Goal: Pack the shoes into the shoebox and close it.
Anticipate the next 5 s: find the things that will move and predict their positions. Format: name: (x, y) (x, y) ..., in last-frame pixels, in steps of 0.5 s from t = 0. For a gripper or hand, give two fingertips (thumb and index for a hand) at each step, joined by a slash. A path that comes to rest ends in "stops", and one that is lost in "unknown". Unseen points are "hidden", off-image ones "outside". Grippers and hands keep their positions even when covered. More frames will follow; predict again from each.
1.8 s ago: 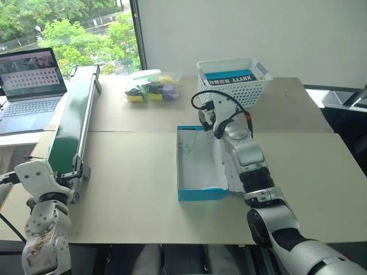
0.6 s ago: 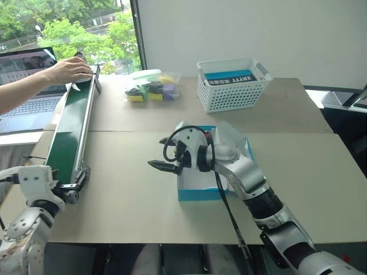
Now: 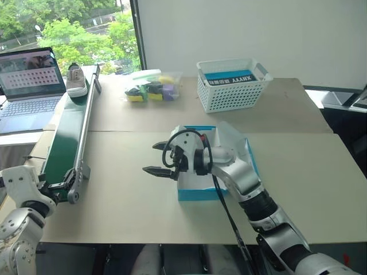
grey sneaker with white sole: (76, 81) (72, 95) (67, 112) (62, 128) (56, 147) (56, 153) (83, 135) (138, 117) (157, 117) (156, 113) (164, 104)
left gripper: (44, 173)/(75, 168) (40, 175)/(71, 171) (41, 174)/(71, 171) (41, 174)/(72, 171) (40, 173)/(70, 170) (43, 170)/(67, 167) (72, 154)/(91, 149) (123, 140)/(142, 135) (140, 141)/(158, 137) (140, 139)/(159, 135) (150, 145)/(171, 149)
right gripper: (142, 168)/(152, 147) (141, 167)/(151, 146) (142, 166)/(153, 146) (143, 166)/(155, 146) (142, 163)/(154, 143) (143, 161)/(155, 141) (144, 137)/(153, 127) (151, 113)/(155, 114) (154, 109)/(160, 113) (160, 110)/(163, 114) (168, 103)/(171, 107)

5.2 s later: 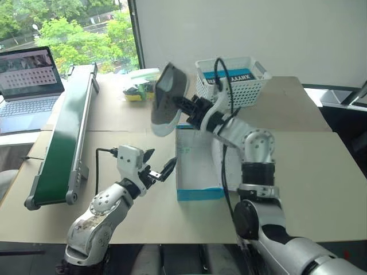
grey sneaker with white sole: (169, 100) (198, 142) (203, 152) (199, 153) stops
grey sneaker with white sole: hidden hidden hidden hidden (67, 63) (74, 75) (70, 88) (66, 102) (60, 118) (55, 136) (51, 154)
left gripper: (154, 149)/(177, 157) (153, 155)/(175, 166) (129, 153)/(153, 160) (88, 147)/(118, 147) (52, 148)/(84, 143) (35, 161)/(66, 157) (40, 166)/(70, 164) (39, 167)/(70, 166) (37, 170)/(68, 168) (36, 174)/(66, 173) (34, 175)/(63, 174)
right gripper: (172, 99)/(174, 103) (200, 137)/(202, 140) (192, 136)/(199, 133) (173, 121)/(187, 108) (152, 130)/(167, 110) (149, 154)/(161, 133) (149, 154)/(162, 135) stops
human hand on the left: outside outside outside outside (38, 51)/(54, 55) (14, 82)/(21, 80) (1, 133)/(6, 137) (1, 136)/(5, 139) (3, 133)/(10, 137) (13, 130)/(25, 132) (28, 143)/(41, 139)

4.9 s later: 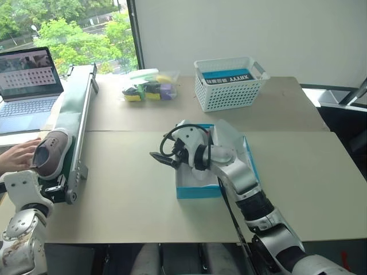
grey sneaker with white sole: (197, 154) (197, 154) (197, 154) (197, 154) (197, 154) (197, 154) (197, 154) (196, 154) (195, 155) (195, 163) (195, 171)
grey sneaker with white sole: (52, 154) (49, 160) (113, 130) (152, 129) (156, 128) (159, 124) (191, 117) (202, 136) (209, 144) (210, 156) (207, 171)
blue shoebox with hinged lid: (213, 163) (213, 163) (213, 163) (213, 163) (213, 163) (213, 163) (213, 163) (214, 162) (216, 161) (219, 168) (220, 174)
left gripper: (34, 175)/(63, 174) (38, 173)/(61, 171) (102, 146)/(123, 142) (139, 145)/(159, 143) (143, 146)/(163, 144) (141, 145)/(167, 147) (138, 150)/(162, 155) (140, 151)/(163, 157) stops
right gripper: (150, 153)/(163, 135) (151, 152)/(165, 134) (148, 132)/(155, 130) (152, 127)/(157, 128) (159, 127)/(162, 130) (163, 122)/(166, 126) (194, 116)/(196, 119) (202, 133)/(205, 135) (211, 140)/(213, 142) (210, 150)/(212, 152) (205, 164)/(207, 165)
human hand on the left: (28, 143)/(41, 139) (29, 143)/(42, 139) (31, 141)/(46, 142) (32, 141)/(45, 144) (32, 141)/(45, 143) stops

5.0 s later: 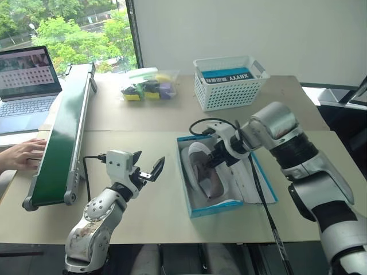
grey sneaker with white sole: (195, 171) (192, 171) (195, 163) (197, 163) (198, 163) (198, 163) (198, 163) (198, 163) (196, 164) (189, 164) (189, 163)
grey sneaker with white sole: (207, 171) (206, 170) (206, 159) (206, 161) (215, 162) (215, 162) (215, 162) (215, 162) (212, 163) (205, 161) (206, 160)
blue shoebox with hinged lid: (221, 174) (216, 173) (220, 166) (221, 166) (221, 166) (221, 166) (221, 166) (221, 166) (222, 166) (218, 162) (219, 156)
left gripper: (142, 151)/(165, 156) (141, 151)/(164, 156) (142, 148)/(165, 154) (143, 146)/(166, 152) (143, 146)/(166, 152) (151, 153)/(172, 163) (160, 160)/(177, 173) (164, 166)/(177, 185) (165, 167)/(178, 188) stops
right gripper: (205, 164)/(208, 165) (203, 163)/(205, 164) (195, 148)/(198, 148) (197, 137)/(202, 134) (194, 124)/(208, 111) (221, 172)/(231, 162) (247, 219)/(253, 213) (248, 209)/(252, 209) (258, 190)/(262, 190) (254, 180)/(258, 178) (252, 172)/(257, 169)
human hand on the left: (34, 140)/(47, 142) (32, 147)/(44, 148) (33, 142)/(45, 144) (34, 141)/(46, 143) (34, 140)/(47, 143) (38, 140)/(50, 142) (41, 139)/(54, 142) (41, 140)/(54, 142) (35, 143)/(48, 145) (22, 151)/(35, 153) (22, 151)/(35, 152)

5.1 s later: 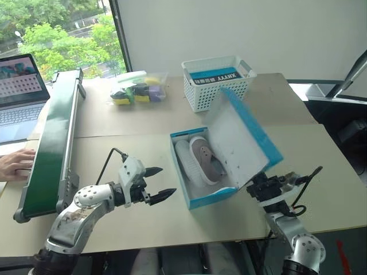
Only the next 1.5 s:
blue shoebox with hinged lid: (219, 154) (213, 158) (209, 165) (208, 168)
left gripper: (163, 169)/(177, 188) (159, 169)/(174, 188) (155, 169)/(171, 187) (152, 171)/(170, 188)
right gripper: (252, 170)/(257, 168) (222, 161)/(228, 159) (185, 154)/(191, 153) (170, 152)/(175, 150)
human hand on the left: (22, 150)/(36, 152) (26, 148)/(39, 150) (30, 146)/(43, 148) (31, 146)/(44, 147)

